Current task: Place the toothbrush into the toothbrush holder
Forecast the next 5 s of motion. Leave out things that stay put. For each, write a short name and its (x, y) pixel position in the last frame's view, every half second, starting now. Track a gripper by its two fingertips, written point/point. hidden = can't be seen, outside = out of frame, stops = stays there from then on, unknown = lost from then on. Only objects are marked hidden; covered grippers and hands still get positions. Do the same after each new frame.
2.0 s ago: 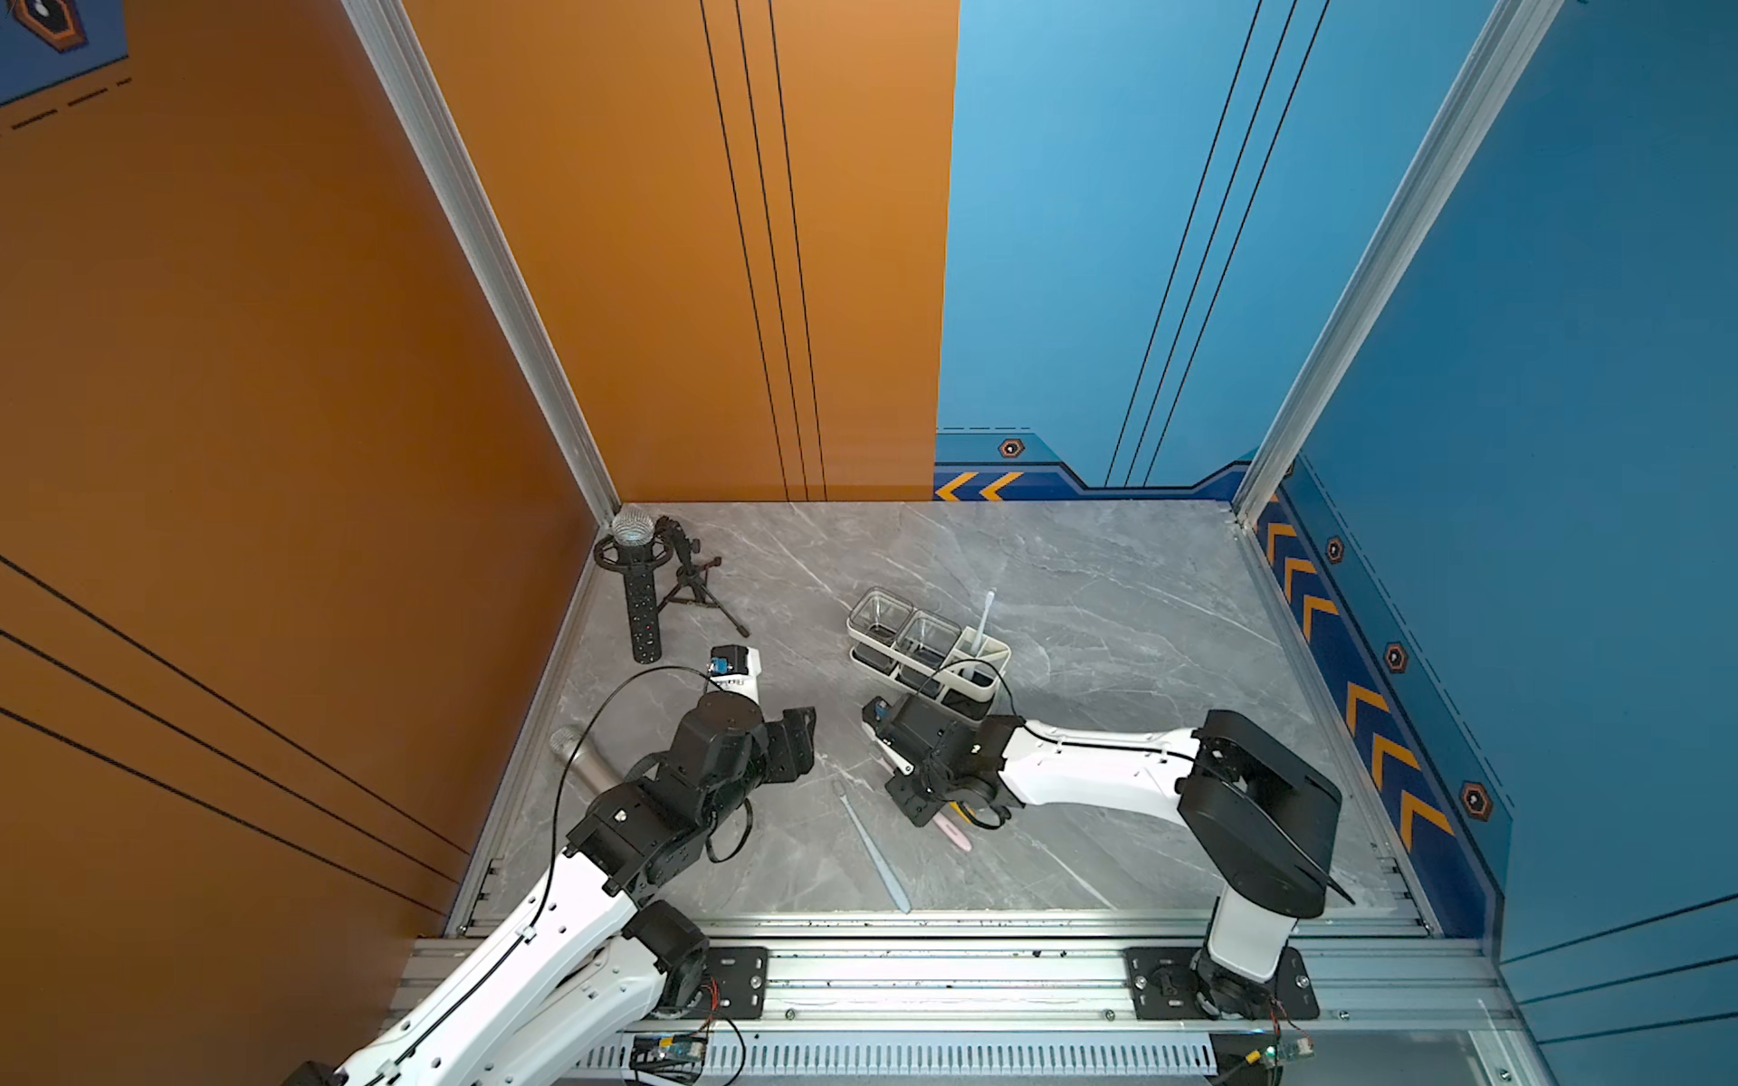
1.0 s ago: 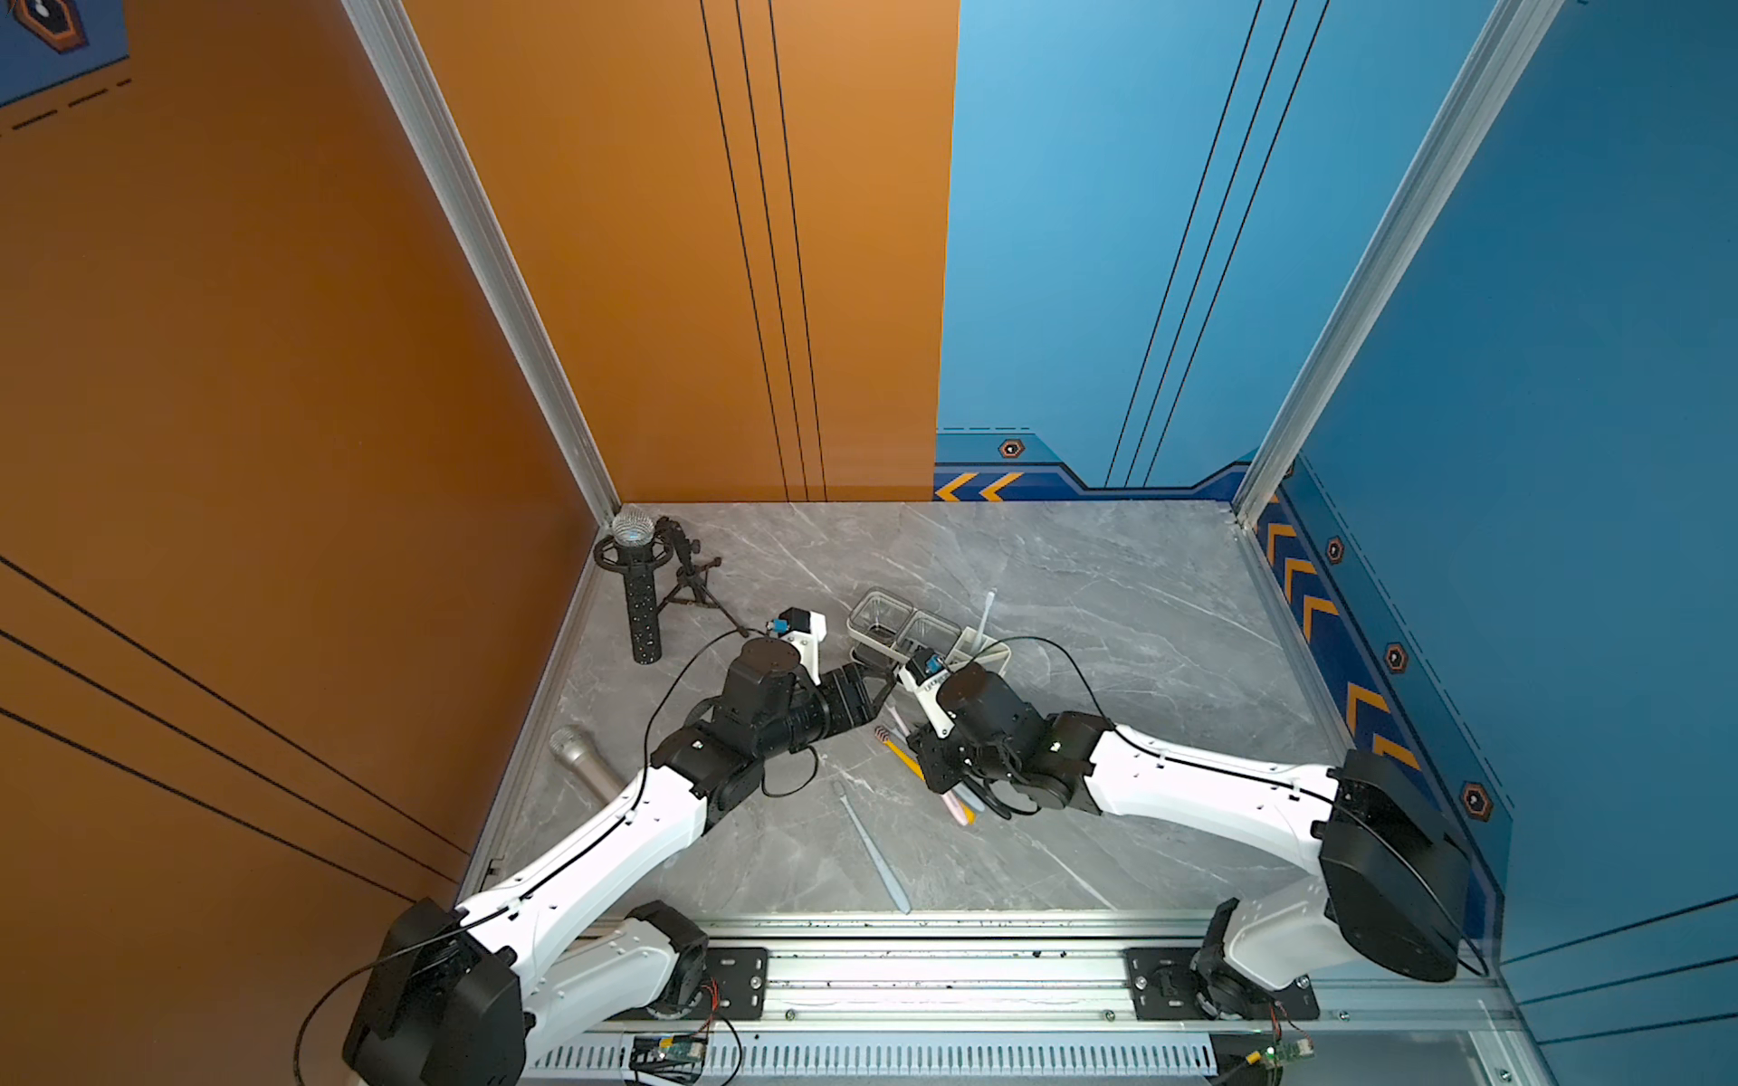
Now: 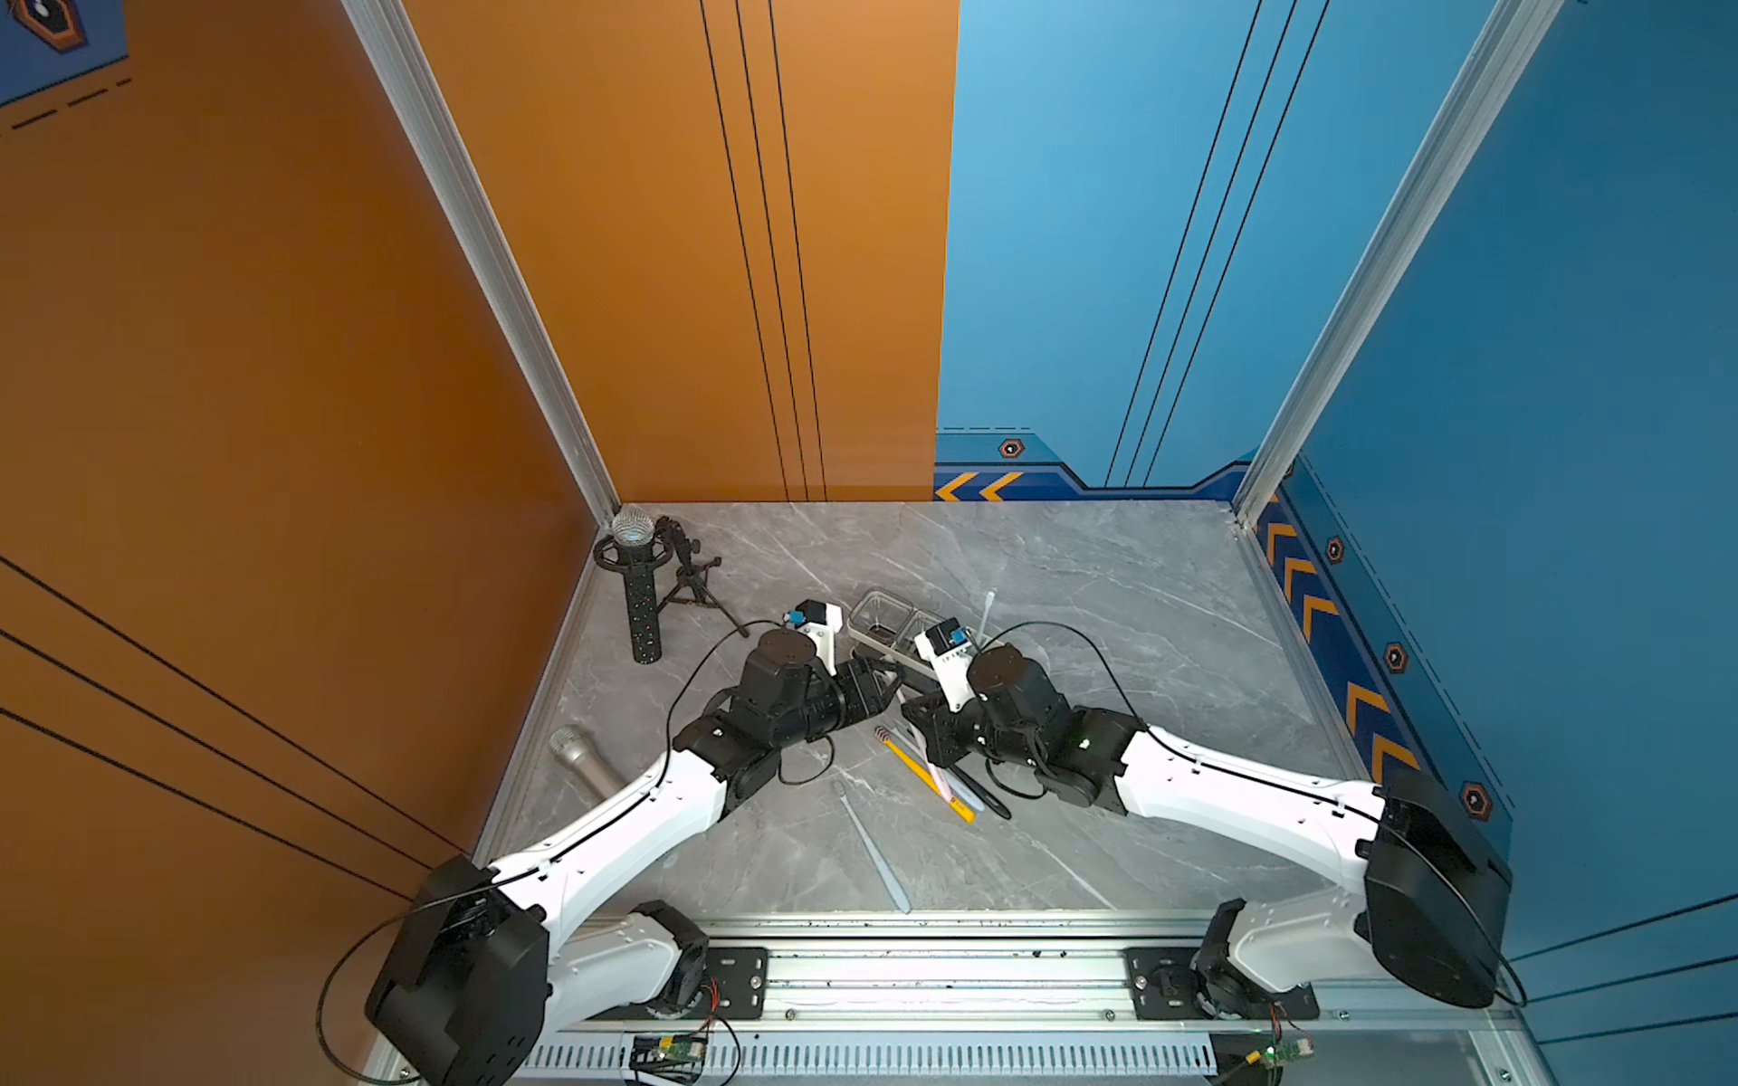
pink toothbrush: (923, 749) (931, 738) (934, 733) (952, 673) (983, 614) (980, 608) (980, 621) (980, 630) hidden hidden (978, 633)
robot's left gripper: (884, 681)/(905, 672) (905, 672)/(909, 671) (910, 667)/(913, 666) (946, 577)/(950, 578) (991, 565)/(995, 567) (987, 553)/(991, 556) (987, 569)/(991, 572) (983, 597)/(987, 600) (986, 606)/(990, 608) (977, 606)/(998, 619) (966, 586)/(997, 605)
robot's right gripper: (904, 709)/(908, 707) (909, 700)/(911, 699) (927, 694)/(931, 692) (1057, 670)/(1093, 669) (1101, 686)/(1148, 690) (1114, 697)/(1163, 703) (1113, 698)/(1162, 705) (1113, 699)/(1162, 705) (1112, 699)/(1161, 705) (1096, 704)/(1144, 708) (1048, 720)/(1094, 713)

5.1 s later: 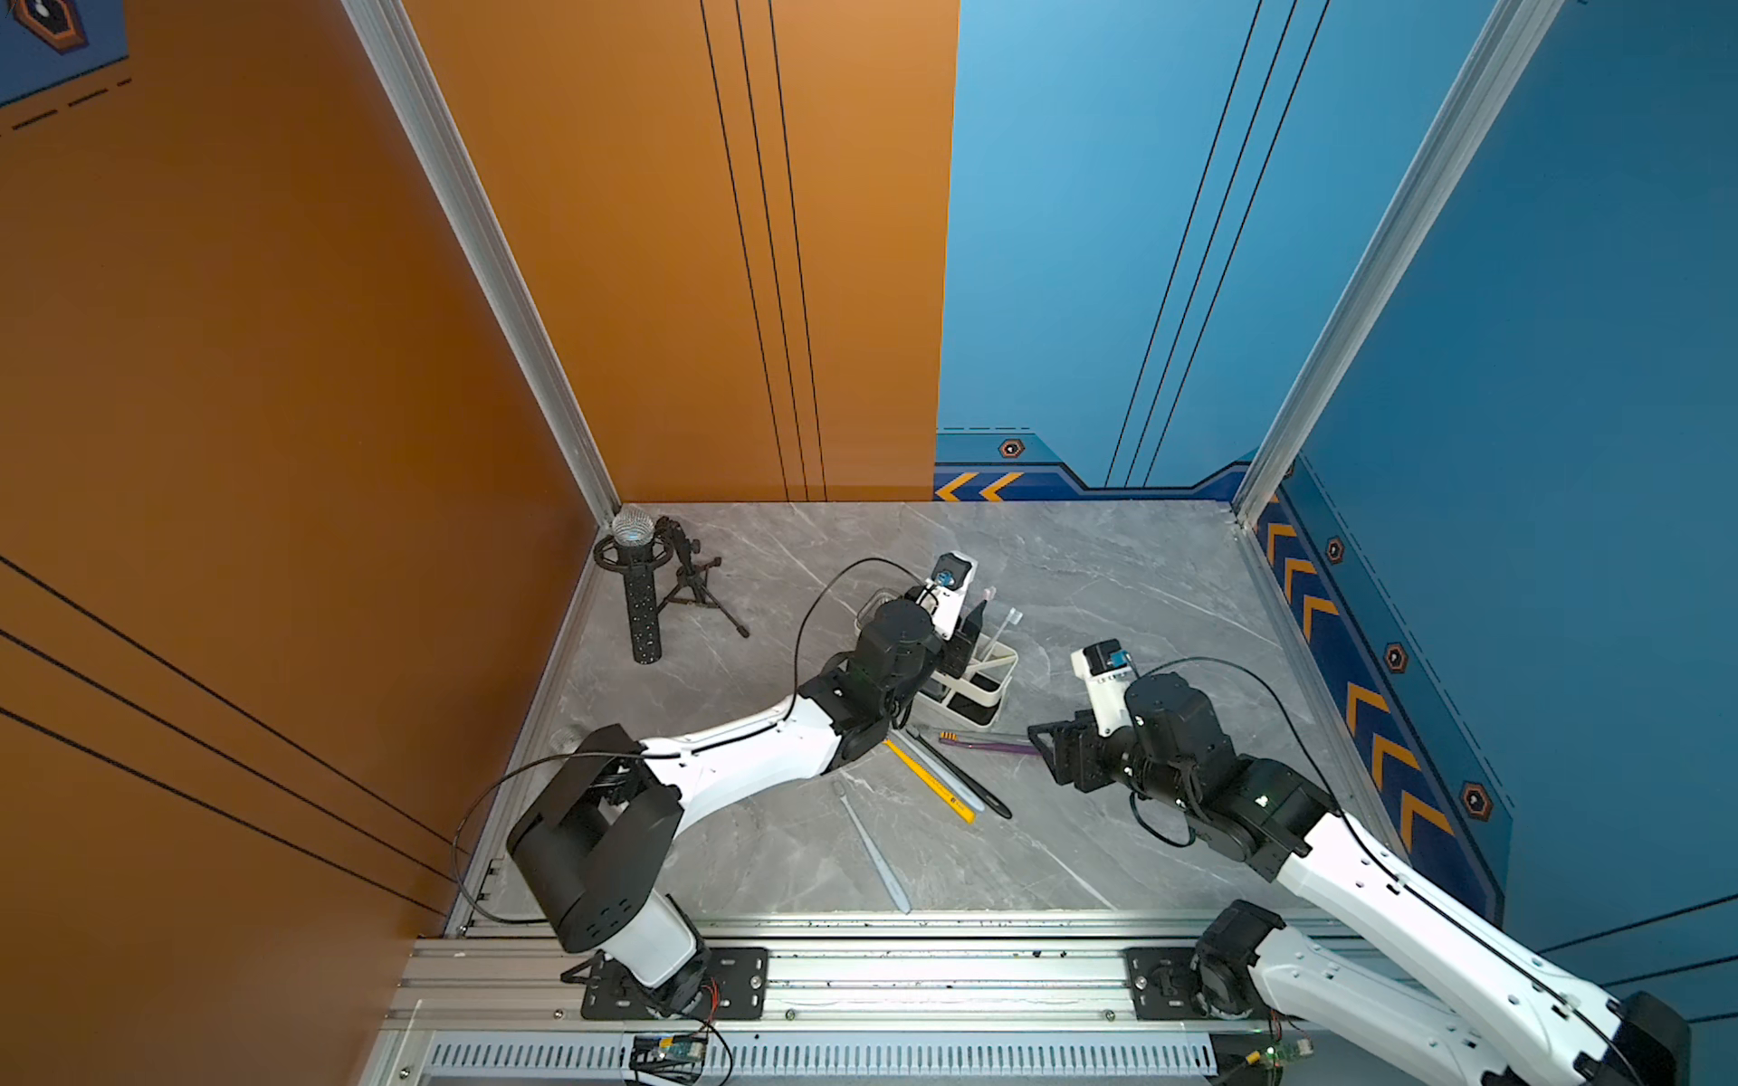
robot's left gripper: (952, 585)/(985, 604) (802, 612)/(849, 616) (725, 699)/(772, 696) (715, 707)/(765, 703) (713, 708)/(764, 703) (692, 711)/(744, 701) (695, 715)/(748, 704) (697, 716)/(750, 705) (691, 716)/(745, 703) (688, 719)/(742, 702) (712, 719)/(765, 703)
robot's right gripper: (1030, 732)/(1075, 719) (930, 832)/(967, 791) (862, 858)/(894, 819) (868, 850)/(895, 821) (875, 853)/(885, 842) (892, 831)/(893, 830) (872, 867)/(888, 846) (873, 877)/(887, 858) (871, 866)/(880, 854) (876, 847)/(881, 841) (869, 822)/(870, 820)

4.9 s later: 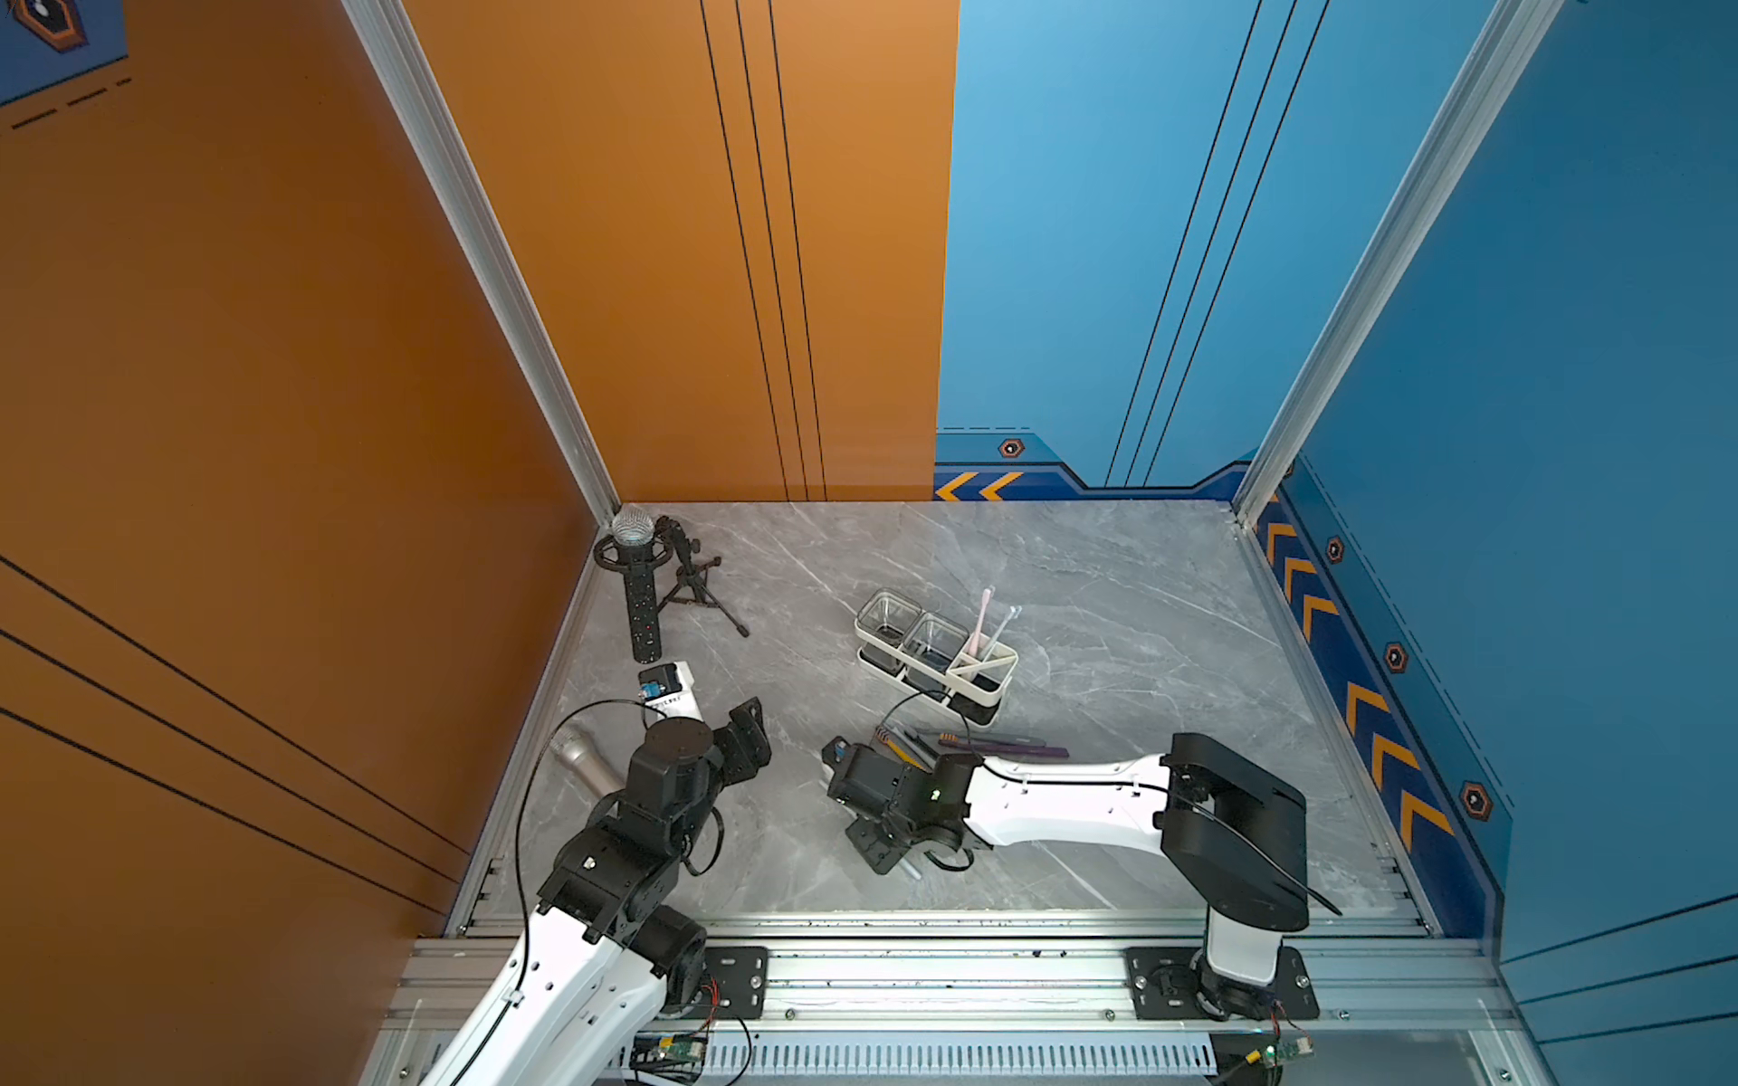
light blue toothbrush: hidden (872, 831) (874, 832) (872, 830) (873, 814) (874, 792) (817, 771) (815, 771) (815, 771) (834, 760) (866, 757)
robot's left gripper: (704, 721)/(758, 704) (714, 715)/(765, 697) (712, 714)/(763, 696) (704, 715)/(754, 695) (712, 720)/(758, 699) (766, 706)/(799, 685) (777, 693)/(806, 672) (735, 705)/(766, 682) (728, 713)/(761, 688) (724, 712)/(757, 687) (740, 721)/(774, 696)
robot's right gripper: (869, 827)/(871, 826) (863, 821)/(874, 812) (858, 836)/(868, 826) (860, 823)/(865, 818) (865, 809)/(870, 806) (865, 779)/(868, 777) (877, 761)/(880, 759) (822, 765)/(842, 751) (807, 768)/(827, 754) (833, 759)/(839, 755) (866, 755)/(872, 752)

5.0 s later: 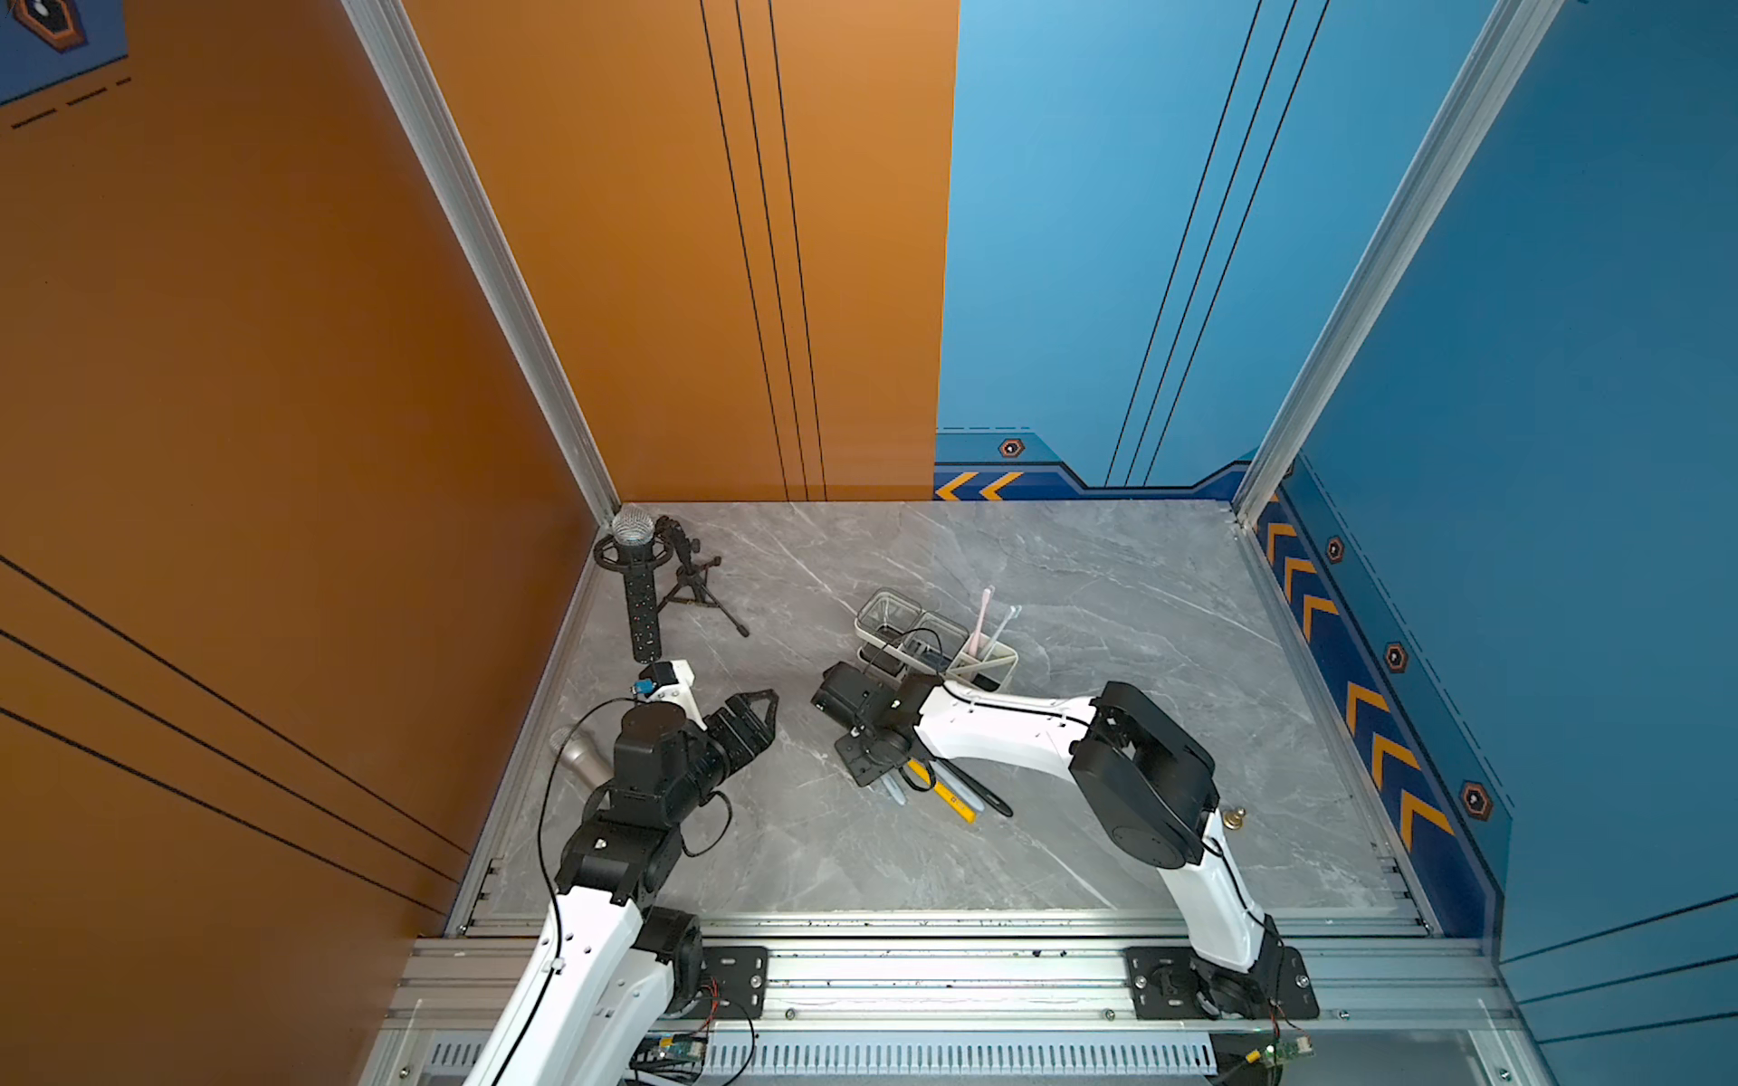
light blue toothbrush: (866, 757) (891, 766) (892, 767) (890, 769) (890, 775) (902, 779) stops
robot's left gripper: (740, 721)/(774, 696) (776, 713)/(806, 689) (793, 716)/(823, 694) (789, 707)/(818, 688) (782, 711)/(813, 692) (786, 719)/(817, 699) (802, 715)/(834, 697) (871, 717)/(903, 705) (874, 750)/(904, 738) (858, 768)/(889, 754) (844, 785)/(875, 771)
robot's right gripper: (866, 755)/(872, 752) (884, 755)/(885, 754) (880, 756)/(888, 751) (870, 757)/(884, 749) (872, 751)/(875, 749) (885, 756)/(888, 754) (894, 745)/(909, 737) (966, 670)/(995, 664) (1009, 676)/(1036, 672) (1013, 686)/(1040, 682) (1013, 695)/(1039, 691)

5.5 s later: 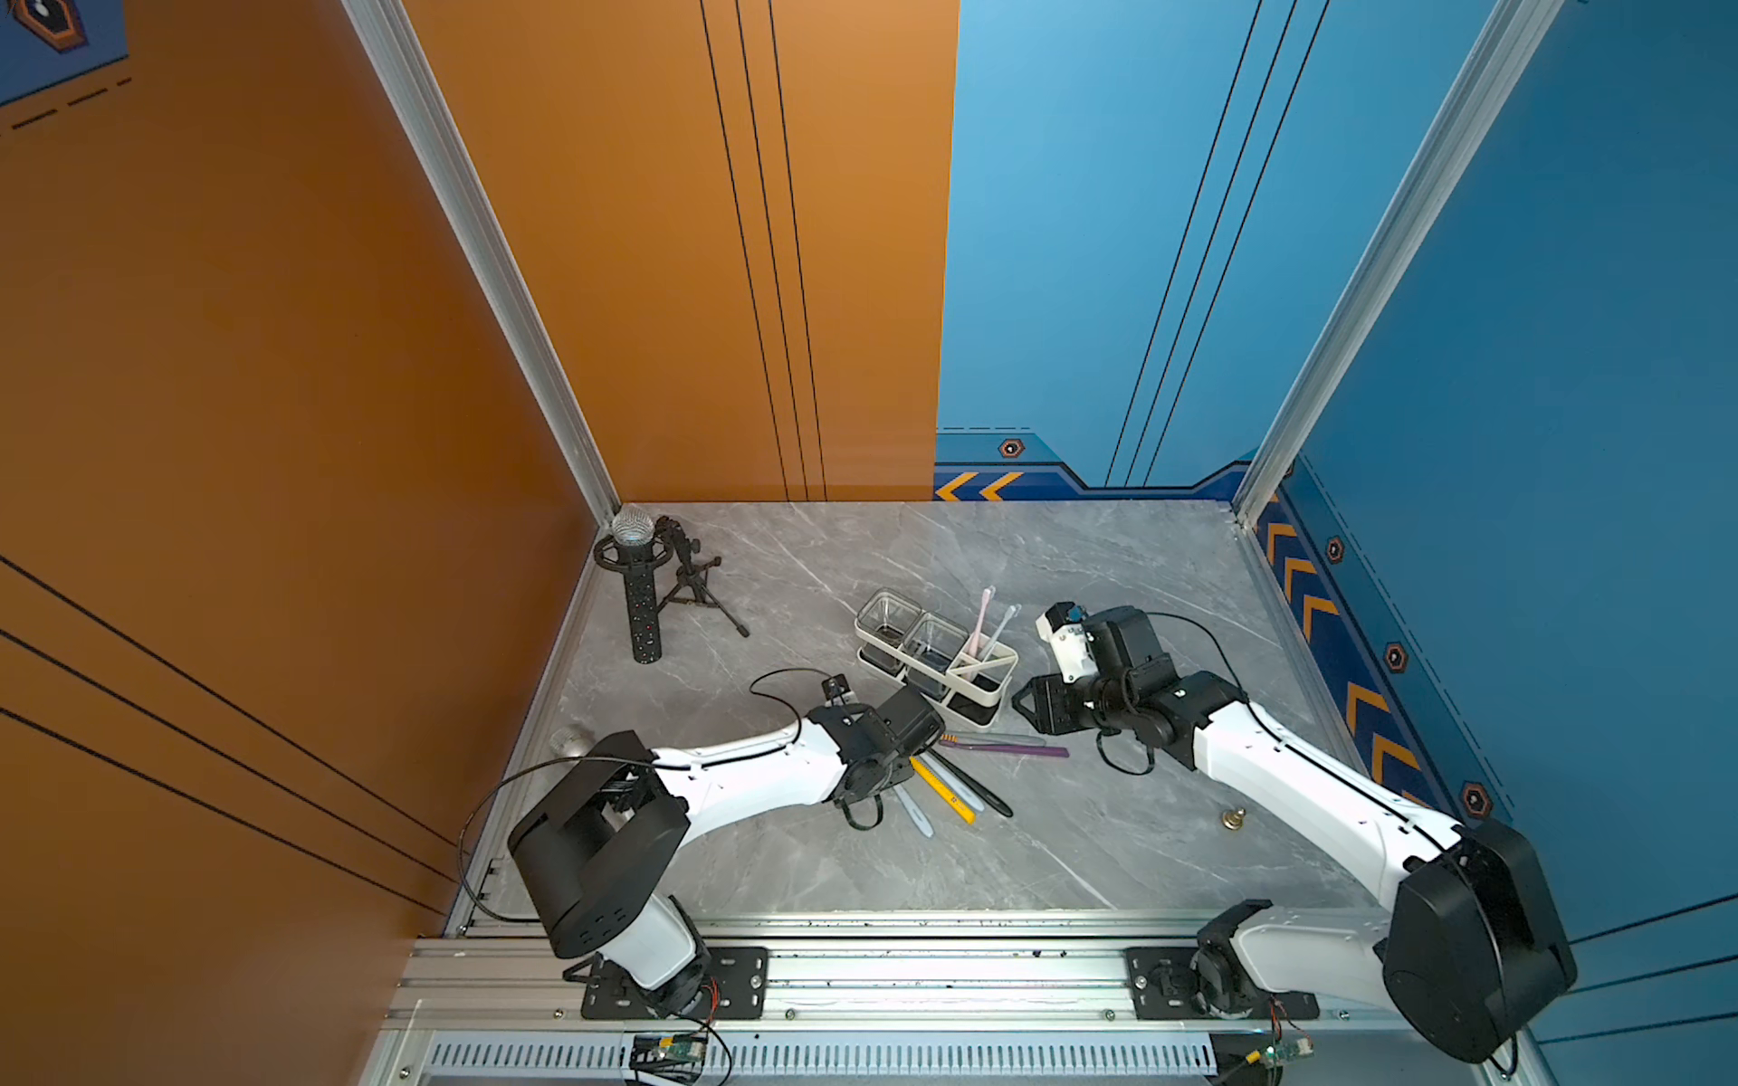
light blue toothbrush: (899, 787) (899, 787) (897, 790) (873, 789) (844, 787) (828, 798) (834, 790) (842, 774) (871, 767) (900, 764) (924, 760)
robot's left gripper: (858, 772)/(887, 760) (869, 768)/(897, 757) (851, 770)/(870, 763) (836, 760)/(847, 756) (833, 739)/(837, 738) (829, 744)/(832, 744) (849, 732)/(852, 733) (862, 708)/(865, 709) (893, 694)/(896, 695) (944, 698)/(946, 699) (964, 697)/(966, 698)
robot's right gripper: (1014, 702)/(1040, 698) (1022, 704)/(1048, 701) (1022, 706)/(1048, 703) (1024, 703)/(1050, 700) (1024, 703)/(1051, 700) (1017, 710)/(1043, 706) (1012, 707)/(1037, 702) (990, 709)/(1014, 701) (986, 696)/(1010, 687) (958, 685)/(980, 669) (947, 672)/(966, 658)

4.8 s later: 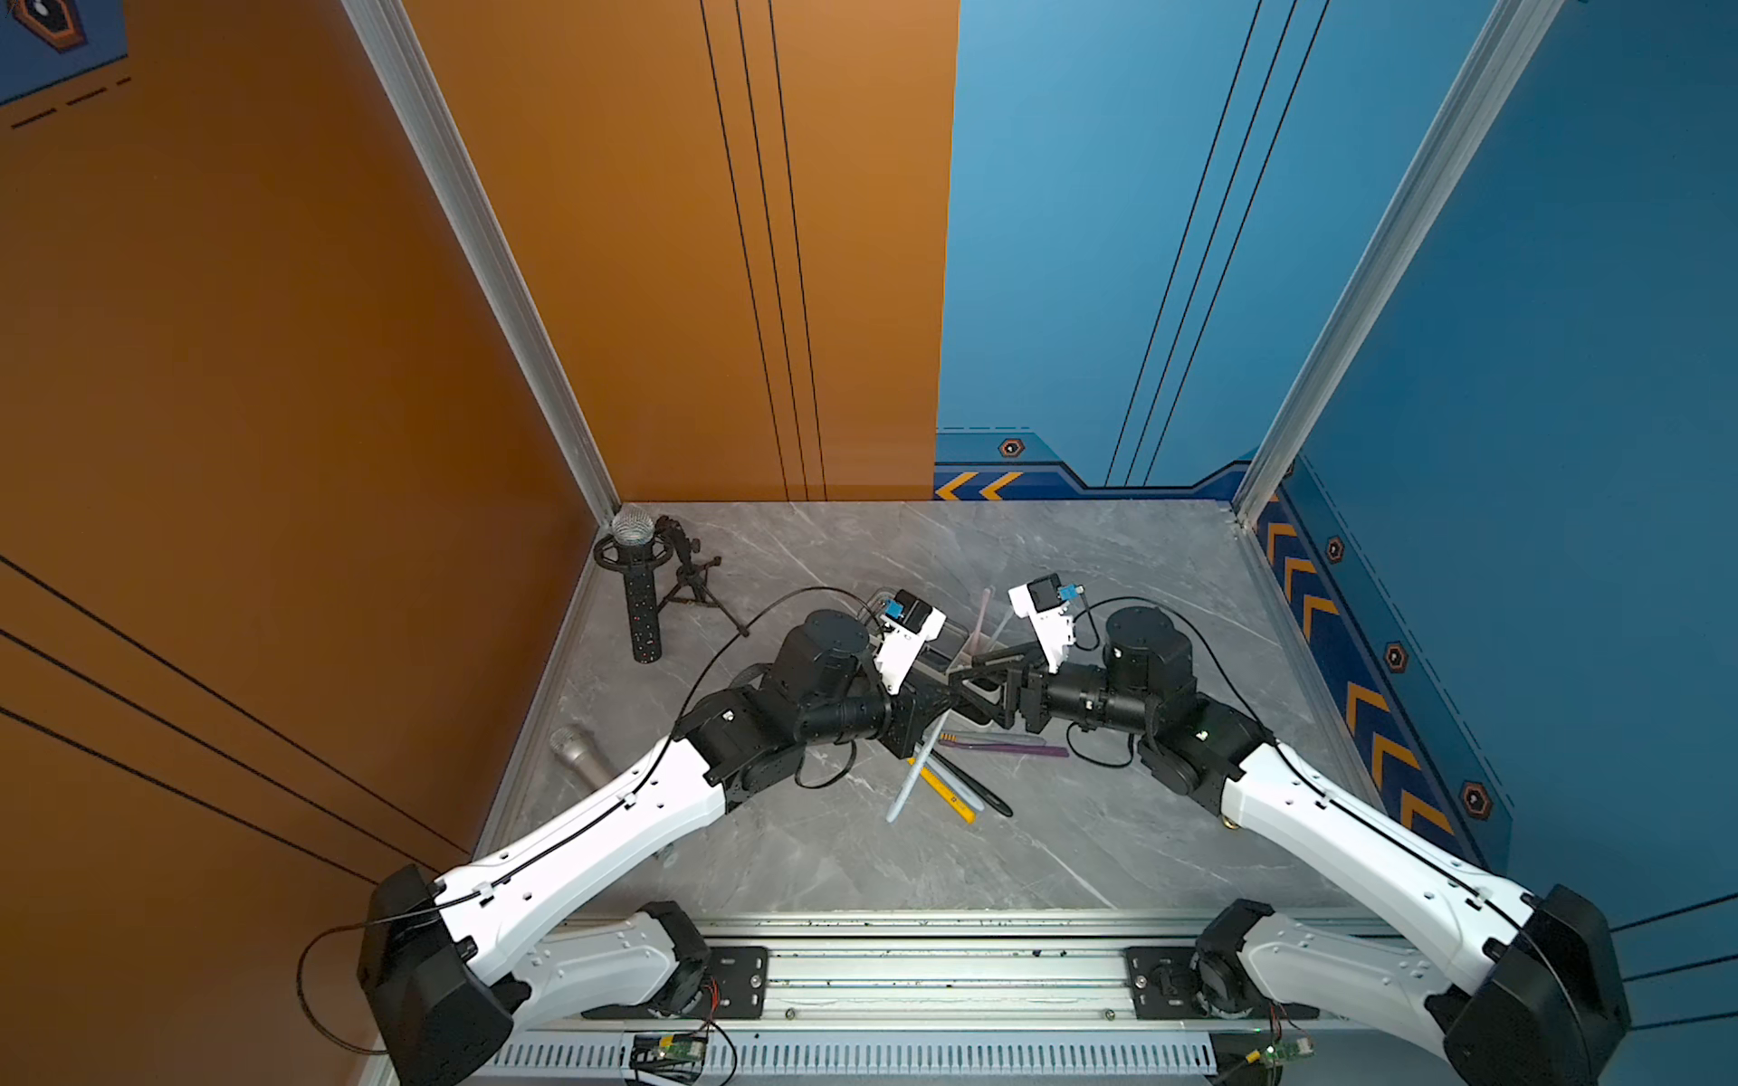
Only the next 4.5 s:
light blue toothbrush: (918, 763) (933, 756) (955, 726) (987, 662) (998, 630) (990, 640) (983, 646) hidden hidden hidden
robot's left gripper: (955, 696)/(958, 698) (967, 692)/(969, 693) (945, 681)/(960, 691) (876, 682)/(896, 690) (871, 687)/(884, 691) (859, 688)/(875, 693) stops
robot's right gripper: (951, 680)/(972, 664) (950, 663)/(954, 660) (955, 660)/(957, 659) (999, 600)/(1003, 599) (1019, 553)/(1024, 552) (1005, 568)/(1009, 567) (983, 592)/(987, 592) (986, 608)/(990, 607) (980, 608)/(997, 606) (983, 606)/(1016, 600)

